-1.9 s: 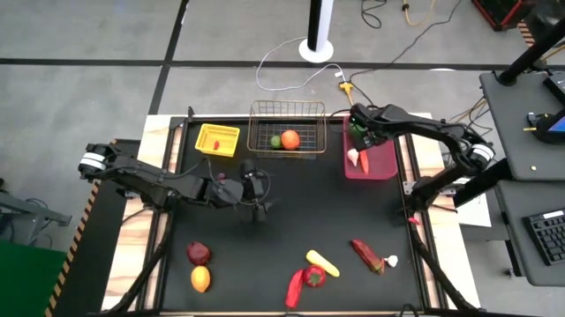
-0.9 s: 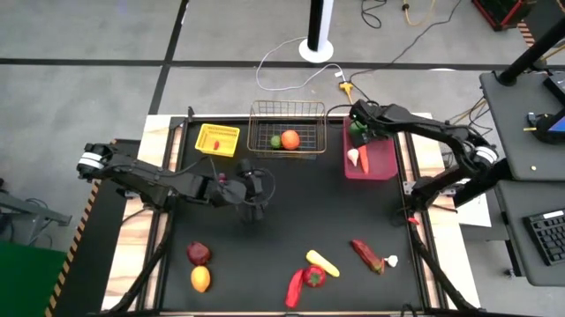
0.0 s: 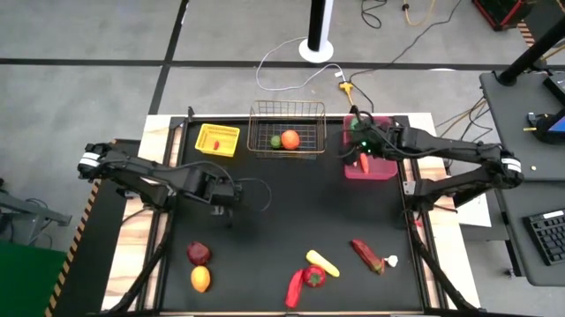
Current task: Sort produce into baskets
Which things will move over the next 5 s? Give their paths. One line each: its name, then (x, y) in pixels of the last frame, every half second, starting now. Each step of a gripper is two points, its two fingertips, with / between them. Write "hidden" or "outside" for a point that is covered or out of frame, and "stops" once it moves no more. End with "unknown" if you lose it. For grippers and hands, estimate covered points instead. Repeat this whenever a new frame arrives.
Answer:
left gripper: (224, 182)/(220, 205) (221, 180)/(215, 202) (222, 180)/(217, 198) (222, 181)/(218, 194) (222, 182)/(220, 190) (222, 182)/(220, 189) (226, 178)/(225, 185) (230, 162)/(231, 168) (222, 142)/(227, 147) (219, 134)/(227, 140) (221, 140)/(229, 151)

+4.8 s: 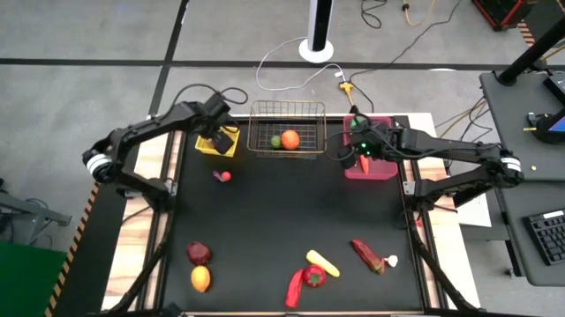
red tomato: (314, 276) (314, 276) (314, 276) (314, 276) (314, 276) (314, 276) (314, 276) (314, 275) hidden hidden (294, 168)
left gripper: (217, 132)/(229, 142) (226, 151)/(231, 164) (228, 178)/(227, 193) (232, 202)/(226, 217) (234, 210)/(225, 224) (231, 211)/(222, 225) stops
right gripper: (346, 133)/(340, 158) (337, 153)/(336, 178) (324, 188)/(329, 213) (308, 229)/(318, 253) (302, 253)/(316, 276) (304, 266)/(321, 288) (305, 267)/(321, 286) (306, 268)/(321, 285) (305, 262)/(318, 279) (298, 228)/(306, 246) (295, 158)/(292, 178)

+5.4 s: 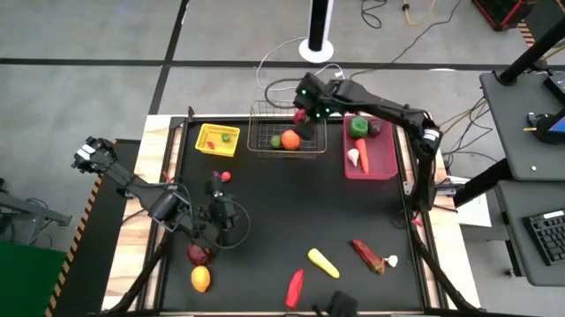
red tomato: (302, 117) (298, 118) (302, 123) (304, 128) (305, 130) stops
left gripper: (230, 203)/(222, 217) (231, 200)/(222, 215) (231, 200)/(222, 214) (231, 200)/(222, 214) (231, 200)/(222, 214) (231, 200)/(222, 214) (233, 201)/(225, 215) (243, 210)/(235, 224) (250, 215)/(241, 229) stops
right gripper: (306, 108)/(298, 126) (302, 110)/(293, 127) (307, 115)/(298, 131) (310, 118)/(299, 136) (312, 118)/(298, 139) (311, 112)/(298, 133) (315, 123)/(307, 147) (325, 159)/(327, 184) (340, 206)/(349, 229) (352, 248)/(369, 248) (357, 261)/(374, 248)

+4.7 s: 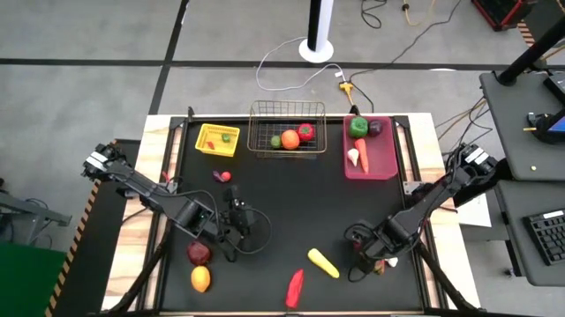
reddish-brown sweet potato: (367, 255) (367, 255) (364, 253) (358, 234) (357, 195) (355, 156) (358, 142) (362, 144) (367, 151) (373, 159) (374, 160)
right gripper: (356, 262)/(376, 246) (359, 260)/(373, 249) (357, 257)/(368, 248) (352, 238)/(363, 229) (350, 198)/(362, 190) (348, 158)/(361, 150) (352, 145)/(364, 137) (356, 148)/(369, 140) (355, 151)/(372, 139) stops

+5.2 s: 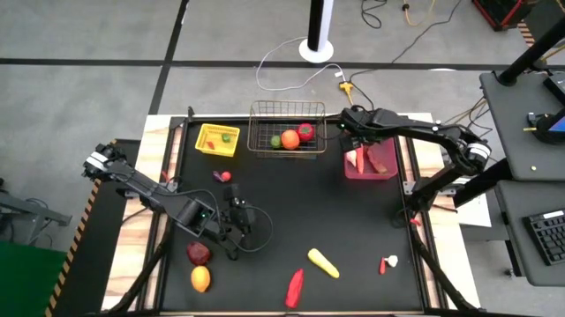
left gripper: (253, 211)/(245, 225) (254, 212)/(245, 226) (255, 212)/(246, 226) (255, 212)/(246, 226) (257, 213)/(248, 228) (260, 213)/(251, 230) (262, 211)/(253, 229) (263, 210)/(254, 228) (264, 209)/(255, 227) (264, 209)/(255, 226) (267, 217)/(257, 236)
right gripper: (354, 151)/(374, 137) (341, 159)/(355, 139) (330, 189)/(334, 166) (324, 217)/(321, 197) (330, 242)/(322, 226) (358, 262)/(347, 250) (378, 271)/(368, 262) (382, 269)/(372, 262) (385, 268)/(376, 263) (384, 267)/(378, 263) (375, 266)/(370, 262)

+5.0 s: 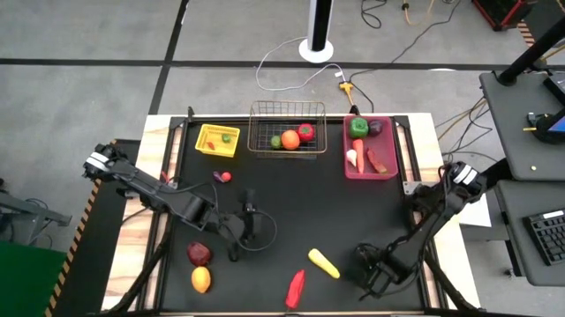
miniature red chili: hidden (322, 236) (296, 230) (289, 227) (288, 226) (288, 225) (276, 208) (250, 176) (227, 148) hidden hidden
left gripper: (267, 217)/(257, 236) (273, 222)/(265, 243) (280, 217)/(276, 237) (284, 220)/(281, 233) (285, 222)/(283, 230) (285, 224)/(284, 228) (275, 205)/(275, 210) (249, 173)/(251, 178) (224, 143)/(228, 147) (218, 137)/(222, 141) (220, 137)/(225, 142)
right gripper: (375, 266)/(370, 262) (326, 242)/(329, 237) (298, 234)/(299, 228) (291, 230)/(292, 224) (290, 230)/(291, 224) (290, 230)/(291, 224) (294, 225)/(296, 208) (296, 218)/(298, 200) (297, 211)/(300, 195) stops

